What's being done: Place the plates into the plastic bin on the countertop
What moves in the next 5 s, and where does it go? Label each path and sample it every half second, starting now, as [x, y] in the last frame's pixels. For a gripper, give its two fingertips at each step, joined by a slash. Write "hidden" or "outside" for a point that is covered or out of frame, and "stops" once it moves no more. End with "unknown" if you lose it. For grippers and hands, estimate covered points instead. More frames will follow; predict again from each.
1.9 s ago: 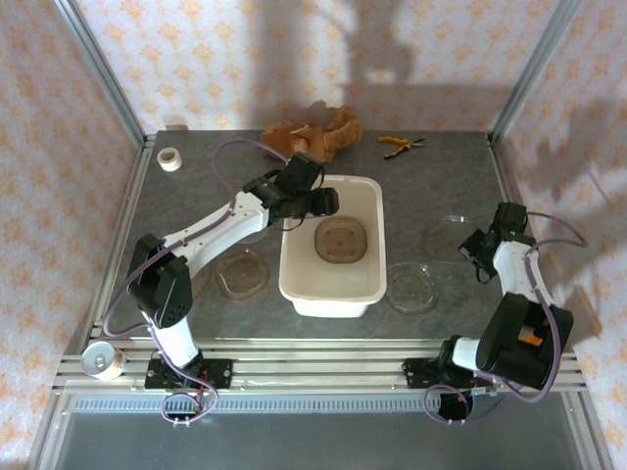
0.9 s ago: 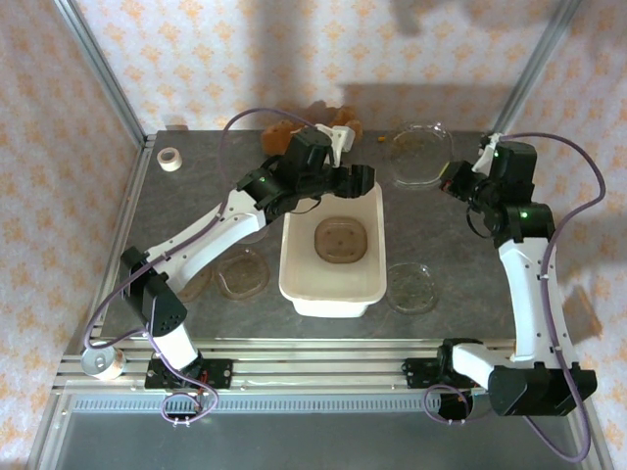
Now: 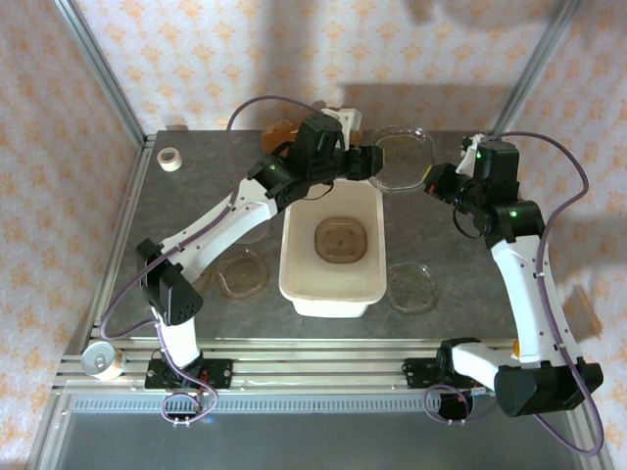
smoky transparent plate: [400, 159] [400, 162] [401, 165] [395, 171] [348, 178] [335, 211] [338, 218] [346, 218] [350, 222] [349, 231] [349, 239]
robot's left gripper: [359, 154]/[379, 155] [365, 165]/[374, 165] [369, 166]/[371, 166] [368, 168]/[368, 168] [318, 176]/[318, 176] [309, 212]/[309, 212] [316, 220]/[316, 220] [317, 217]/[317, 217] [329, 222]/[329, 222] [328, 229]/[329, 229] [326, 233]/[327, 233]
robot's right gripper: [429, 175]/[429, 175] [430, 177]/[430, 177] [428, 181]/[429, 181] [415, 175]/[435, 186] [429, 170]/[457, 185] [427, 173]/[454, 188] [423, 180]/[451, 194] [420, 184]/[447, 198] [418, 185]/[445, 198] [415, 191]/[441, 204] [409, 194]/[433, 206]

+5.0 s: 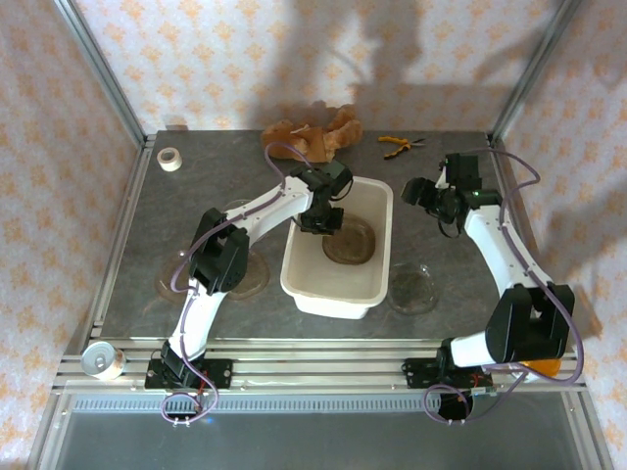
smoky transparent plate: [411, 288] [411, 288] [411, 288] [411, 288] [411, 288] [411, 288] [411, 288] [411, 288] [409, 282] [402, 273] [405, 263]
robot's left gripper: [326, 233]/[327, 233] [322, 236]/[327, 236] [319, 234]/[334, 234] [323, 214]/[342, 212] [326, 201]/[346, 200] [325, 202]/[345, 202] [323, 205]/[343, 206] [318, 203]/[338, 203] [316, 201]/[336, 201] [314, 200]/[334, 201] [309, 189]/[330, 189]
robot's right gripper: [408, 194]/[432, 206] [401, 198]/[423, 209] [396, 197]/[416, 207] [393, 183]/[413, 194] [437, 201]/[463, 215] [433, 255]/[458, 270] [427, 270]/[451, 285] [423, 278]/[441, 290] [428, 283]/[439, 289] [422, 278]/[426, 281] [429, 267]/[429, 268]

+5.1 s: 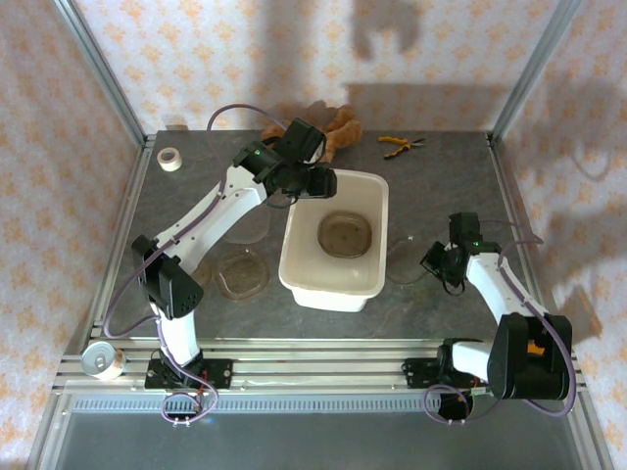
smoky transparent plate: [407, 260] [417, 239] [425, 200] [390, 200] [374, 199] [372, 198] [372, 199] [370, 200] stops
robot's left gripper: [308, 188]/[329, 188] [302, 193]/[323, 193] [323, 182]/[347, 187] [347, 171]/[371, 178] [346, 179]/[362, 185] [345, 182]/[356, 187] [345, 183]/[352, 186] [344, 183]/[349, 185] [341, 195]/[350, 198] [339, 192]/[349, 195] [340, 191]/[344, 193]
robot's right gripper: [430, 268]/[431, 268] [440, 248]/[440, 248] [454, 209]/[454, 209] [419, 202]/[419, 202] [405, 199]/[405, 199] [403, 198]/[403, 198] [402, 198]/[402, 198] [400, 199]/[401, 199] stops

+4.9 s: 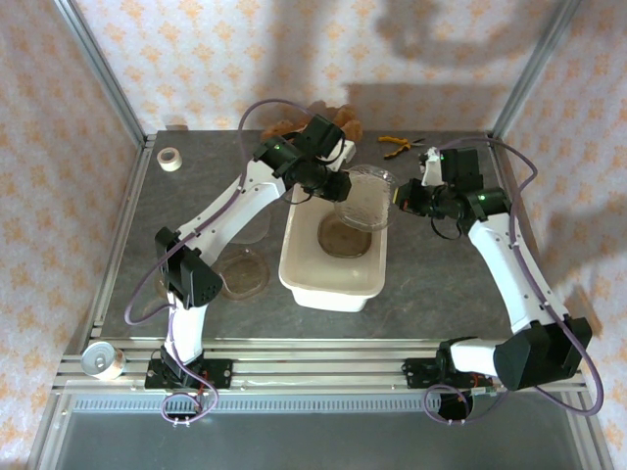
smoky transparent plate: [366, 198] [366, 200] [346, 201] [342, 206] [347, 216] [345, 222] [344, 228] stops
robot's left gripper: [339, 191]/[344, 193] [342, 192]/[342, 192] [316, 192]/[316, 192] [316, 203]/[316, 203] [323, 214]/[323, 214] [323, 222]/[323, 222] [319, 227]/[320, 227] [313, 228]/[325, 228] [312, 229]/[326, 229] [315, 233]/[322, 233] [317, 218]/[331, 218]
robot's right gripper: [397, 198]/[397, 198] [390, 198]/[400, 201] [386, 187]/[410, 195] [405, 177]/[430, 187] [403, 181]/[428, 191] [401, 183]/[425, 193] [398, 185]/[422, 196] [398, 183]/[422, 195] [398, 184]/[421, 196] [400, 184]/[423, 196] [408, 178]/[431, 191]

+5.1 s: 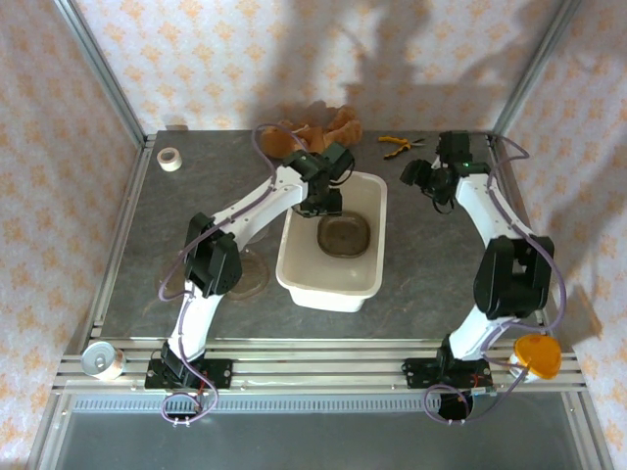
clear plate: hidden hidden hidden hidden hidden hidden hidden [403, 181] [414, 166] [390, 174] [389, 177]
robot's left gripper: [316, 213]/[332, 213] [311, 199]/[327, 199] [297, 191]/[315, 191] [293, 195]/[311, 194] [286, 194]/[304, 194] [285, 194]/[303, 193] [287, 186]/[305, 184] [299, 177]/[320, 177] [337, 158]/[361, 159] [357, 174]/[372, 175] [362, 175]/[366, 175]
robot's right gripper: [407, 179]/[429, 191] [386, 180]/[401, 188] [366, 189]/[380, 196] [366, 189]/[374, 193] [363, 191]/[365, 192] [365, 193]/[365, 193] [394, 198]/[394, 198] [433, 183]/[433, 183] [437, 175]/[437, 175] [422, 182]/[422, 182] [420, 185]/[420, 185]

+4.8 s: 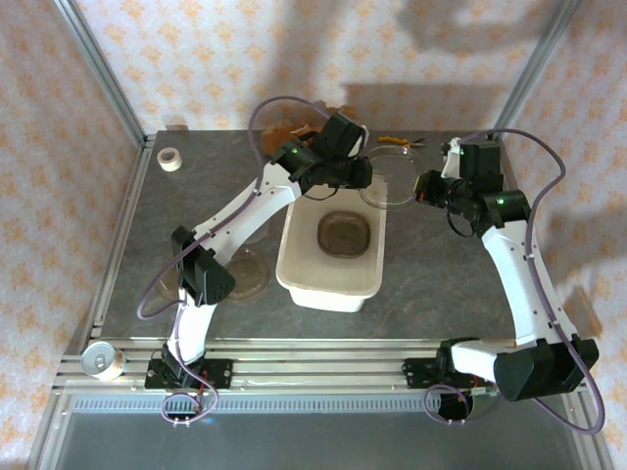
clear plate: [389, 178] [390, 175] [356, 192] [329, 213] [332, 246] [334, 255] [337, 264] [340, 271] [342, 277] [340, 278] [337, 278]
robot's left gripper: [360, 176]/[367, 176] [364, 172]/[364, 172] [337, 188]/[337, 188] [303, 208]/[303, 208] [310, 239]/[310, 239] [314, 248]/[314, 248] [318, 249]/[318, 249] [324, 258]/[324, 258] [323, 266]/[323, 267] [319, 266]/[322, 266] [312, 256]/[326, 258]
robot's right gripper: [419, 185]/[419, 185] [419, 185]/[420, 185] [408, 177]/[430, 184] [410, 179]/[431, 188] [410, 182]/[432, 191] [410, 186]/[431, 195] stops

